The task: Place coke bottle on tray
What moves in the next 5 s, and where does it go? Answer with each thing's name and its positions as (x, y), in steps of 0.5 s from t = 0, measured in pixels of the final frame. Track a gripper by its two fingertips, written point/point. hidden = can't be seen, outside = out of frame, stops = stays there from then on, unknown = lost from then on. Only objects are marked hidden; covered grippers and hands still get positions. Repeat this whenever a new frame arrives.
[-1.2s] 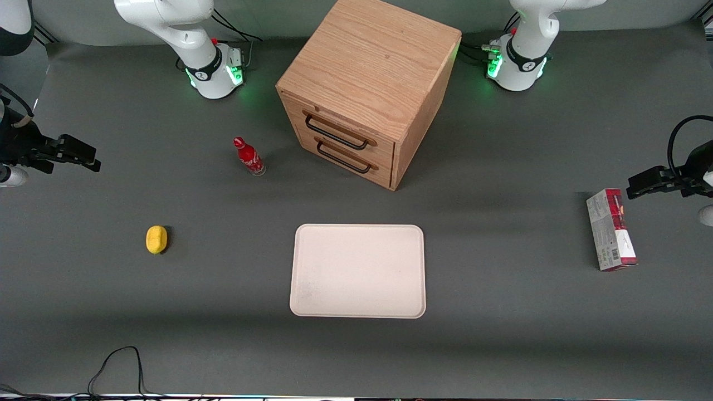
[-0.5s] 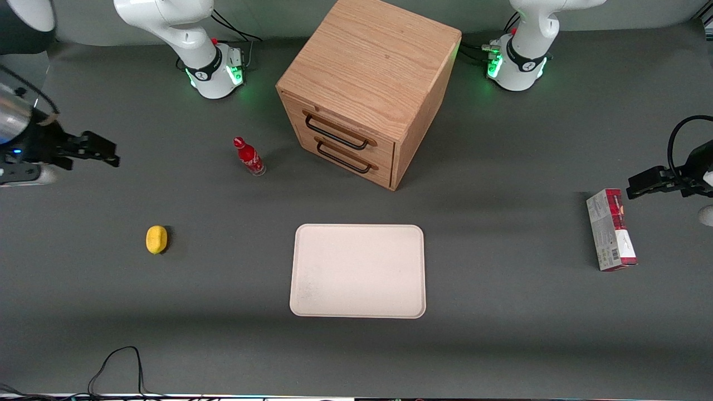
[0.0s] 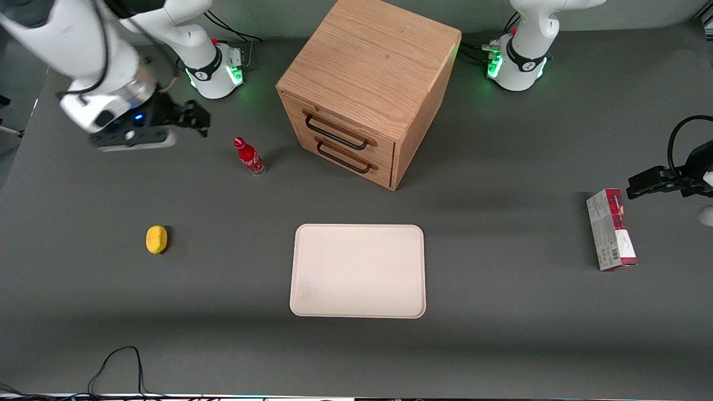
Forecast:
red coke bottle: (250, 156) (250, 156) (250, 156) (250, 156) (250, 156) (250, 156) (250, 156) (250, 156) (240, 148) (224, 135) (208, 121)
gripper: (163, 137)/(204, 134) (181, 110)/(219, 106) (195, 106)/(231, 101) (212, 127)/(244, 123) (223, 142)/(254, 138) (225, 148)/(255, 146) (225, 148)/(254, 147) (227, 148)/(253, 147) (236, 148)/(246, 148) (230, 143)/(240, 142) (192, 110)/(205, 109)

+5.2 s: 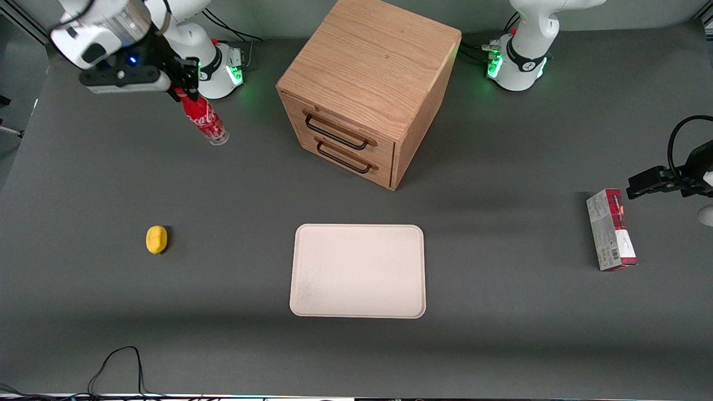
red coke bottle: (202, 116) (228, 154) (269, 205) (289, 235) (297, 256) (305, 277) stops
gripper: (180, 98)/(194, 97) (201, 131)/(216, 130) (254, 197)/(269, 196) (278, 234)/(292, 233) (290, 267)/(302, 267) (294, 273)/(306, 273) (288, 275)/(311, 275) (263, 253)/(302, 251) (197, 199)/(243, 199) (103, 183)/(148, 184) (69, 176)/(110, 176)

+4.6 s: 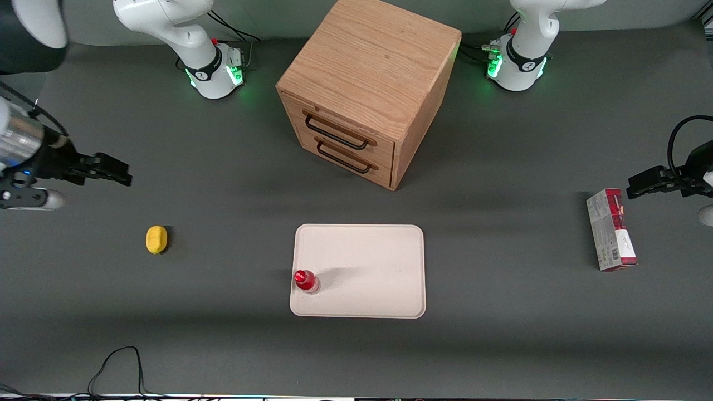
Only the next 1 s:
gripper: (86, 181)/(128, 181) (67, 178)/(108, 178) (65, 183)/(106, 183)

